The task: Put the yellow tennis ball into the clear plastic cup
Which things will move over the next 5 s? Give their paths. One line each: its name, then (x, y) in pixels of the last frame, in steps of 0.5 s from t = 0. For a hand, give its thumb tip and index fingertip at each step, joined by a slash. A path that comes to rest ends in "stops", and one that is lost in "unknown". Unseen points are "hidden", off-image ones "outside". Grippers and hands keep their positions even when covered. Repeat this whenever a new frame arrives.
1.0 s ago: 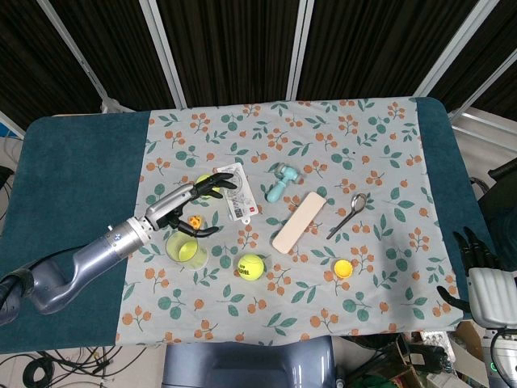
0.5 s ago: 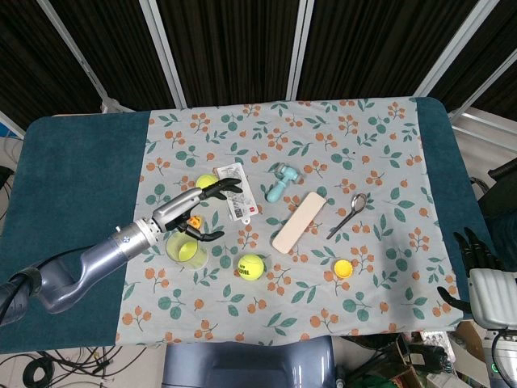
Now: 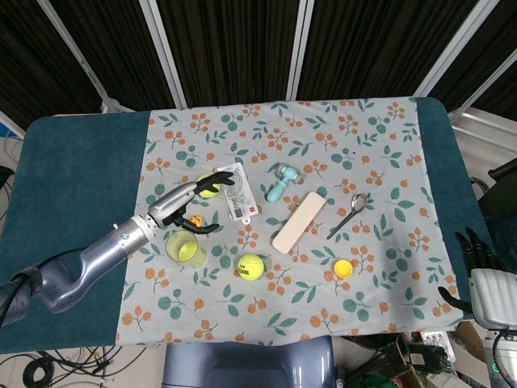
yellow tennis ball: (208, 186) (208, 186) (208, 186) (208, 186) (208, 186) (208, 186) (204, 189) (200, 177) (189, 172) (175, 213) (174, 234)
left robot hand: (219, 226)/(233, 174) (201, 212)/(213, 158) (155, 189)/(168, 139) (170, 192)/(183, 142) (195, 200)/(211, 153) (209, 204)/(224, 165) (209, 203)/(220, 177) (208, 189)/(215, 170) (198, 186)/(207, 165) (183, 230)/(196, 207) (179, 251)/(195, 228)
right robot hand: (439, 287)/(456, 233) (439, 288)/(457, 234) (440, 287)/(459, 233) (441, 288)/(460, 234) (443, 289)/(461, 235) stops

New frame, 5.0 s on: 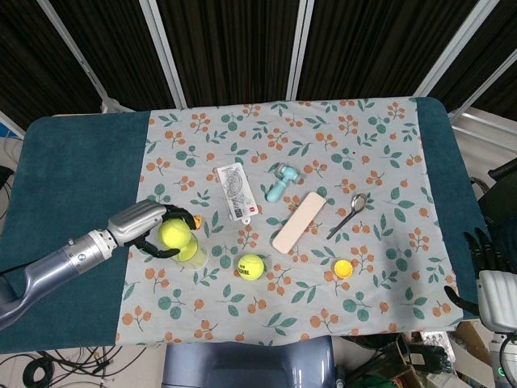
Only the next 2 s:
yellow tennis ball: (174, 234) (181, 246) stops
left robot hand: (179, 251)/(195, 228) (175, 262)/(201, 229) (170, 254)/(199, 205) (128, 235)/(148, 179) (54, 255)/(49, 196)

